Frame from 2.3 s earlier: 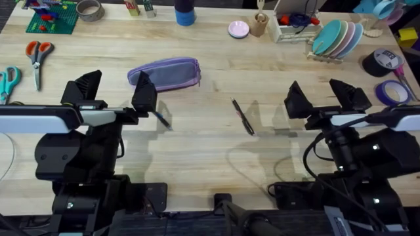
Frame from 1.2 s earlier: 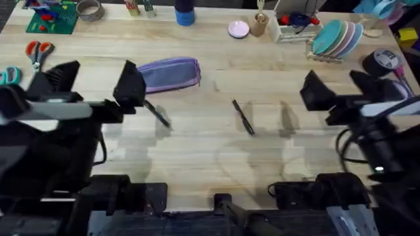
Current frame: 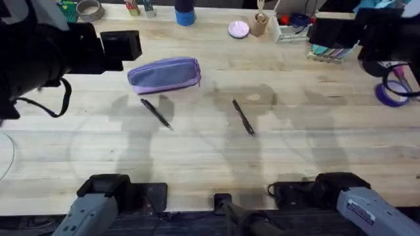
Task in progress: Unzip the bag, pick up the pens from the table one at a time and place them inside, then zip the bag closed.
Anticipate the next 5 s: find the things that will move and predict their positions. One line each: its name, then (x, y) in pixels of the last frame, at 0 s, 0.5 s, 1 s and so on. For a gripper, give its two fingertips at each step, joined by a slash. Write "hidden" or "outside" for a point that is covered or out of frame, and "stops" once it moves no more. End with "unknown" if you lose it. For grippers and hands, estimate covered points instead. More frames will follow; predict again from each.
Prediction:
robot's left gripper: (77, 37)/(126, 38) (79, 39)/(129, 47) (82, 47)/(128, 69) (67, 50)/(109, 71) (77, 52)/(110, 70) (78, 50)/(110, 68) (100, 52)/(124, 71) (117, 59)/(135, 77) (132, 60)/(146, 78) (138, 67)/(141, 70) (140, 68)/(140, 69)

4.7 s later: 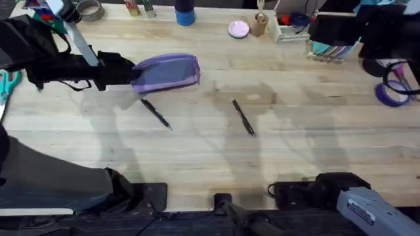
robot's right gripper: (314, 27)/(352, 29) (314, 26)/(351, 30) (264, 39)/(297, 36) (238, 53)/(270, 44) (238, 51)/(269, 45) (237, 50)/(269, 44) (223, 48)/(254, 42) (201, 59)/(229, 51) (196, 64)/(222, 57) (190, 67)/(215, 60) (186, 66)/(210, 60)

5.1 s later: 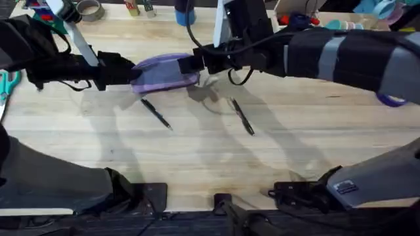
robot's right gripper: (185, 65)/(209, 59) (181, 65)/(205, 58) (183, 63)/(204, 59) (187, 63)/(199, 60) (193, 62)/(193, 62) (194, 61)/(194, 61) (195, 50)/(195, 50) (196, 52)/(196, 52) (181, 53)/(181, 53) (171, 57)/(171, 57) (151, 59)/(151, 59)

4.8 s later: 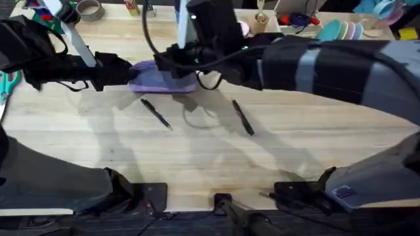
robot's left gripper: (138, 69)/(138, 69) (138, 69)/(138, 69) (137, 69)/(137, 69) (138, 69)/(138, 69) (138, 69)/(138, 69) (131, 60)/(146, 79) (118, 47)/(136, 69) (100, 39)/(128, 66) stops
robot's right gripper: (159, 59)/(159, 59) (133, 60)/(133, 60) (127, 63)/(132, 61) (127, 36)/(158, 29) (152, 20)/(183, 17) (152, 21)/(183, 17) (154, 25)/(183, 18) (163, 34)/(192, 19) (157, 28)/(185, 7) (153, 49)/(174, 22) (158, 40)/(158, 40)

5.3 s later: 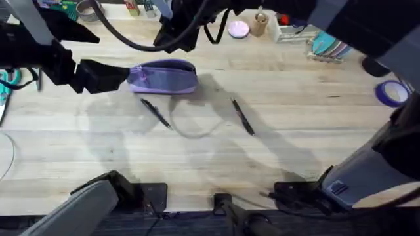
robot's right gripper: (159, 41)/(159, 41) (164, 63)/(164, 63) (162, 65)/(162, 65) (163, 68)/(163, 68) (160, 83)/(167, 57) (161, 85)/(168, 59) (162, 84)/(170, 58) (168, 61)/(179, 29) (199, 38)/(216, 4) (227, 49)/(250, 28) (233, 59)/(261, 47)

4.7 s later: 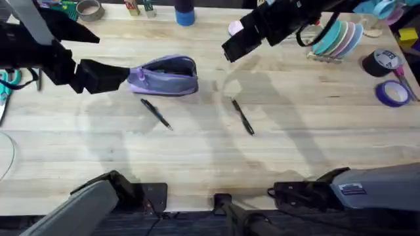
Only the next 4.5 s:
black pen with reddish barrel: (243, 117) (243, 117) (243, 117) (243, 117) (243, 117) (243, 117) (243, 117) (242, 117) (228, 88) (207, 50)
robot's right gripper: (229, 55)/(256, 39) (231, 60)/(260, 47) (234, 69)/(262, 55) (245, 102)/(272, 88) (227, 108)/(251, 96) (226, 108)/(249, 97) (232, 105)/(240, 101) (237, 100)/(238, 100) (226, 65)/(226, 65) (187, 27)/(187, 27)

